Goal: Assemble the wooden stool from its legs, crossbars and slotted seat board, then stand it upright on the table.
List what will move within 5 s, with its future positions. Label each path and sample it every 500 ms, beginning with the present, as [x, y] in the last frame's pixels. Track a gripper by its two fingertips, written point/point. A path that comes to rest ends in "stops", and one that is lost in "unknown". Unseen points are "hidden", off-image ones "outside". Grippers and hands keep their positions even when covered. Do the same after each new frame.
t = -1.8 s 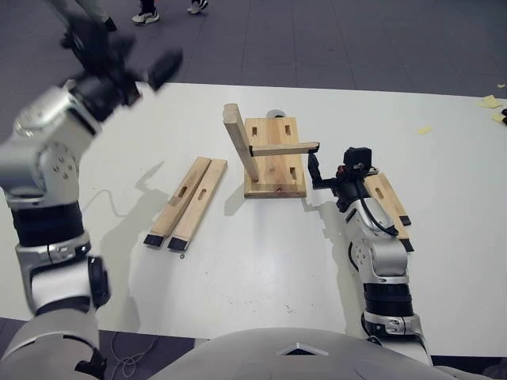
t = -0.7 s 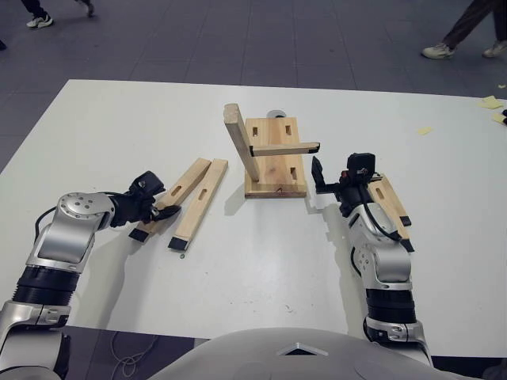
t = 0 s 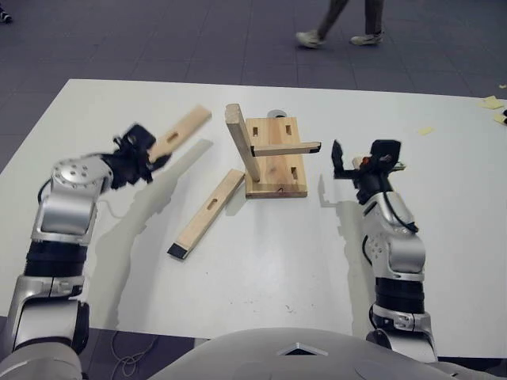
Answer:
wooden stool leg: [241, 142] [241, 142] [241, 142] [241, 142] [241, 142] [242, 142] [245, 144] [257, 149] [268, 154] stops
short wooden crossbar: [284, 149] [284, 149] [284, 149] [284, 149] [285, 149] [286, 149] [289, 149] [298, 150] [307, 151] [307, 150] [309, 144]
wooden stool leg: [167, 143] [198, 4] [289, 35] [299, 41] [325, 34] [376, 8] [391, 47] [377, 104] [363, 134] [354, 133] [354, 117]
left gripper: [171, 155]/[154, 141] [219, 5]/[184, 0] [277, 70]/[258, 34] [281, 78]/[264, 43] [263, 59]/[233, 35] [211, 0]/[147, 0] [252, 145]/[232, 104] [264, 151]/[248, 123] [277, 151]/[262, 129] stops
right gripper: [335, 140]/[385, 142] [384, 0]/[412, 0] [360, 0]/[362, 0] [364, 0]/[364, 0] [390, 0]/[389, 0] [452, 0]/[450, 0] [438, 18]/[445, 22] [390, 66]/[412, 75] [366, 103]/[388, 110] [353, 103]/[377, 109] [352, 84]/[378, 89]

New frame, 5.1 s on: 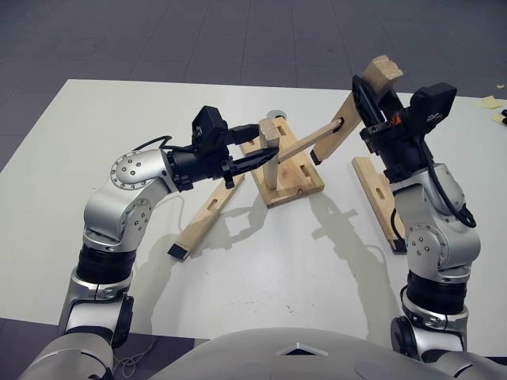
slotted wooden seat board: [282, 163] [280, 162] [278, 162] [277, 163] [279, 162] [279, 161] [280, 161] [276, 161] [277, 161] [275, 163] [270, 160]
short wooden crossbar: [310, 141] [307, 148] [303, 148] [301, 149] [303, 148] [303, 148] [303, 148] [299, 149] [299, 149] [299, 149] [296, 146]
wooden stool leg: [356, 111] [349, 127] [343, 129] [340, 130] [342, 131] [344, 131] [345, 131] [338, 133] [340, 133] [334, 132] [329, 125]
left gripper: [280, 150]/[264, 129] [278, 149]/[262, 128] [273, 146]/[257, 126] [271, 145]/[255, 126] [274, 144]/[258, 125] [283, 109]/[258, 79] [311, 45]/[268, 22] [327, 50]/[278, 19] [344, 30]/[295, 13] [348, 76]/[305, 45] [311, 51]/[263, 30]
right gripper: [355, 75]/[382, 81] [353, 96]/[376, 99] [344, 100]/[366, 102] [340, 103]/[363, 103] [322, 127]/[346, 124] [374, 44]/[397, 43] [425, 0]/[448, 0] [390, 15]/[409, 20] [399, 10]/[417, 13] [378, 21]/[405, 37] [352, 52]/[372, 67]

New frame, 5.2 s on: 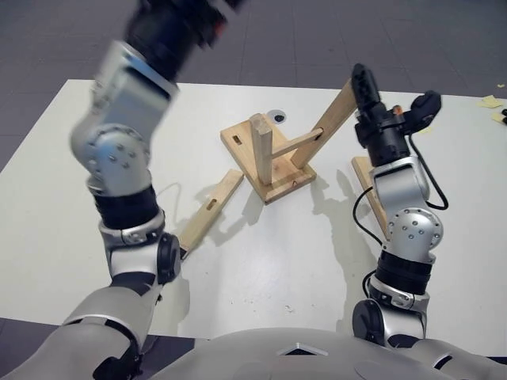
slotted wooden seat board: [268, 158] [262, 159] [256, 161] [250, 162] [262, 165] [277, 181] [277, 181] [281, 172] [286, 166] [296, 166] [309, 168]
wooden stool leg: [262, 149] [243, 146] [223, 144] [204, 141] [223, 148] [312, 180] [317, 180] [337, 162] [353, 148] [368, 129] [385, 103]
short wooden crossbar: [296, 143] [280, 147] [264, 151] [247, 155] [266, 158] [331, 158] [334, 156] [338, 141] [340, 130] [343, 118] [348, 103]
wooden stool leg: [330, 121] [316, 131] [303, 140] [290, 150] [311, 150] [353, 132] [354, 131] [351, 113] [343, 100] [332, 92] [321, 84]
wooden stool leg: [206, 214] [201, 215] [197, 216] [193, 217] [195, 216] [191, 222] [187, 227] stops
left gripper: [289, 0]/[234, 0] [258, 48]/[205, 42] [227, 97]/[177, 84] [196, 145]/[148, 127] [210, 139]/[160, 121] [295, 157]/[263, 102] [241, 66]/[189, 37] [235, 60]/[181, 39] [239, 63]/[186, 44] [242, 71]/[190, 53] [239, 79]/[189, 62]
right gripper: [357, 64]/[369, 70] [348, 93]/[370, 98] [338, 122]/[371, 126] [328, 150]/[372, 154] [323, 147]/[371, 146] [443, 74]/[497, 84] [415, 21]/[440, 36] [353, 92]/[398, 61] [343, 66]/[407, 28] [336, 74]/[396, 47] [308, 149]/[348, 125]

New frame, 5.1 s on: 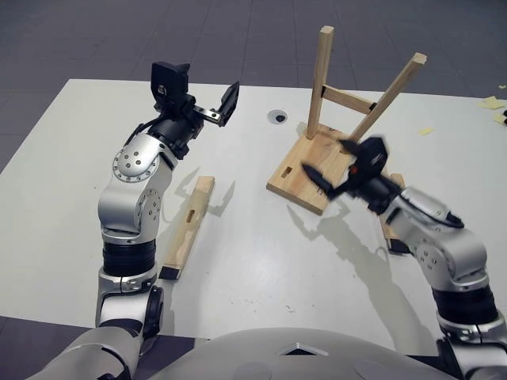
wooden stool leg: [388, 98] [381, 95] [374, 92] stops
short wooden crossbar: [349, 100] [344, 96] [339, 93] stops
wooden stool leg: [319, 82] [314, 81] [308, 80] stops
wooden stool leg: [385, 205] [384, 204] [383, 203] [385, 204] [387, 205] [381, 207] [372, 208] [368, 209] stops
short wooden crossbar: [403, 199] hidden hidden hidden [399, 202] [397, 203] [394, 204] [393, 203] [416, 148] [380, 93] [295, 60]
left gripper: [238, 81]/[189, 64] [239, 87]/[191, 70] [239, 94]/[193, 77] [239, 101]/[192, 86] [239, 108]/[192, 95] [240, 111]/[192, 99] [241, 111]/[192, 101] [238, 114]/[190, 105] [231, 100]/[183, 97] [270, 59]/[229, 59] [339, 9]/[311, 9]
right gripper: [303, 164]/[339, 140] [318, 157]/[358, 142] [334, 150]/[376, 143] [358, 167]/[402, 159] [382, 184]/[428, 174] [389, 194]/[431, 186] [385, 200]/[418, 194] [386, 203]/[408, 197] [408, 153]/[426, 150] [371, 105]/[391, 99] [287, 80]/[310, 67]

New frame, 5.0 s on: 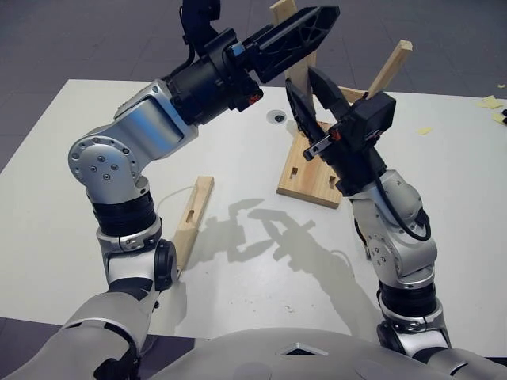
wooden stool leg: [187, 227] [187, 227] [187, 227] [187, 227] [187, 227] [189, 226] [190, 219] [190, 215] stops
short wooden crossbar: [295, 60] [293, 64] [282, 77] [236, 127] [190, 177] [181, 194] [193, 168] [218, 129] [252, 92] [223, 87] [188, 105]
left gripper: [339, 9]/[311, 9] [317, 20]/[296, 18] [290, 39]/[276, 36] [242, 95]/[230, 92] [194, 151]/[183, 147] [185, 170]/[175, 167] [200, 142]/[187, 140] [227, 100]/[212, 98] [265, 54]/[245, 54] [228, 54]/[210, 54] [185, 78]/[170, 77]
right gripper: [287, 80]/[310, 67] [285, 83]/[308, 70] [288, 91]/[313, 77] [312, 112]/[350, 99] [336, 134]/[387, 120] [344, 142]/[400, 128] [338, 139]/[393, 123] [299, 136]/[347, 120] [238, 135]/[276, 117] [263, 144]/[299, 127] [295, 153]/[335, 140]

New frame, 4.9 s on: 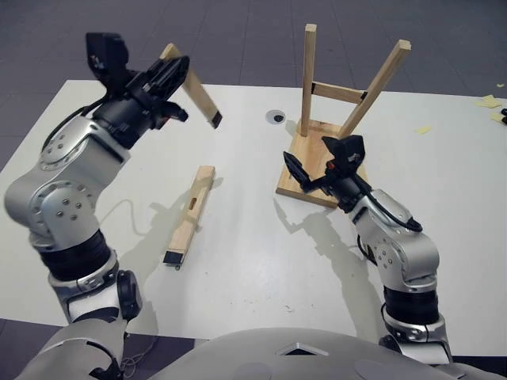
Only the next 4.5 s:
wooden stool leg: [375, 92] [375, 92] [375, 92] [375, 92] [372, 92] [368, 95] [364, 101] [367, 100] [370, 96] [373, 93]
short wooden crossbar: [339, 93] [339, 93] [339, 93] [339, 93] [338, 93] [335, 97] [332, 101] [334, 101] [336, 97] [338, 94]
wooden stool leg: [308, 80] [308, 80] [308, 80] [308, 80] [306, 81] [305, 85] [303, 90] [305, 89] [306, 85] [308, 82]
wooden stool leg: [190, 215] [190, 215] [190, 215] [189, 215] [183, 209] [177, 215] stops
short wooden crossbar: [192, 85] [173, 181] [175, 179] [177, 182] [171, 176] [170, 186] [172, 190] [168, 188] stops
left gripper: [189, 57]/[173, 57] [171, 161]/[159, 159] [172, 157]/[159, 156] [176, 162]/[163, 162] [171, 157]/[159, 159] [172, 169]/[160, 170] [173, 174]/[162, 176] [185, 201]/[170, 207] [185, 169]/[159, 172] [186, 137]/[148, 137]
right gripper: [284, 152]/[322, 137] [340, 155]/[385, 151] [337, 156]/[382, 150] [341, 156]/[387, 150] [337, 145]/[385, 137] [338, 142]/[387, 132] [339, 141]/[388, 131] [343, 135]/[393, 126] [341, 137]/[390, 129] [338, 139]/[387, 131]

